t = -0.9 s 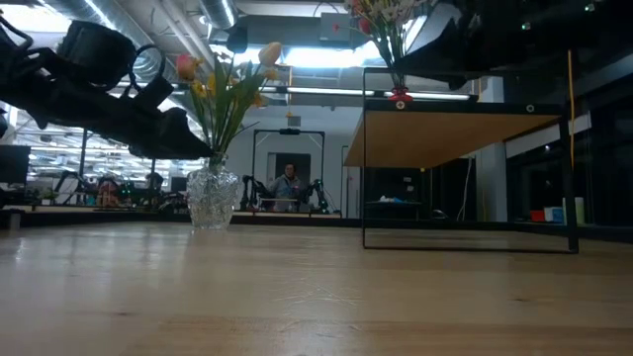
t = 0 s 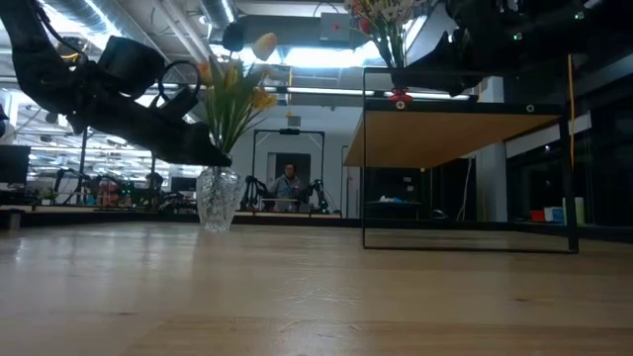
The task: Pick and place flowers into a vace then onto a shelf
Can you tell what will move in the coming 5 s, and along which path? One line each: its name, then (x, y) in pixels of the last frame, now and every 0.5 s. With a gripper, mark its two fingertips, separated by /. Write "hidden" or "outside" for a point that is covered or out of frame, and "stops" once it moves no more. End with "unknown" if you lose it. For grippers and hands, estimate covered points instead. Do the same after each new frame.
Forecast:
clear cut-glass vase: (218, 195) (218, 195) (218, 195) (217, 194) (221, 177) (235, 134) (259, 89) (301, 72) (330, 58) (366, 68) (373, 85)
yellow and orange tulip bouquet: (231, 102) (233, 102) (233, 103) (240, 107) (242, 84) (245, 41) (262, 7) (305, 4) (331, 2) (368, 5) (375, 11)
robot's left gripper: (217, 163)/(230, 165) (219, 170)/(229, 171) (221, 164)/(232, 165) (221, 166)/(228, 167) (229, 154)/(234, 152) (229, 120)/(230, 114) (264, 55)/(264, 46) (306, 45)/(307, 38) (320, 28)/(320, 18) (369, 44)/(372, 35) (373, 60)/(376, 51)
robot's right gripper: (394, 74)/(394, 74) (394, 75)/(394, 75) (394, 75)/(394, 75) (394, 75)/(394, 75) (394, 75)/(394, 75) (391, 69)/(391, 69) (407, 41)/(407, 41) stops

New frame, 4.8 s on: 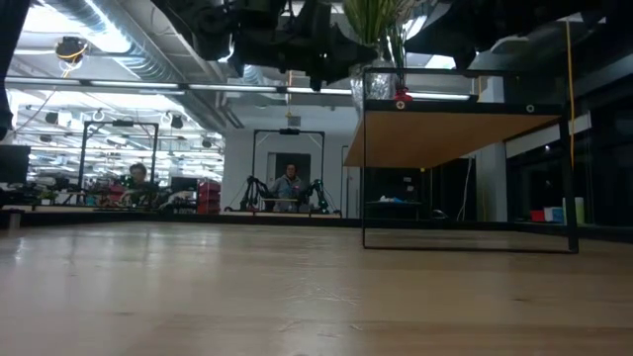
yellow and orange tulip bouquet: (374, 10) (376, 12) (380, 14) (385, 15) stops
robot's left gripper: (372, 62)/(375, 53) (372, 67)/(376, 58) (373, 66)/(377, 56) (377, 66)/(382, 55) (373, 70)/(379, 58) (349, 39)/(350, 28) (275, 31)/(275, 30) (206, 31)/(206, 31) (178, 51)/(178, 51) (178, 65)/(178, 65) (178, 65)/(177, 65)

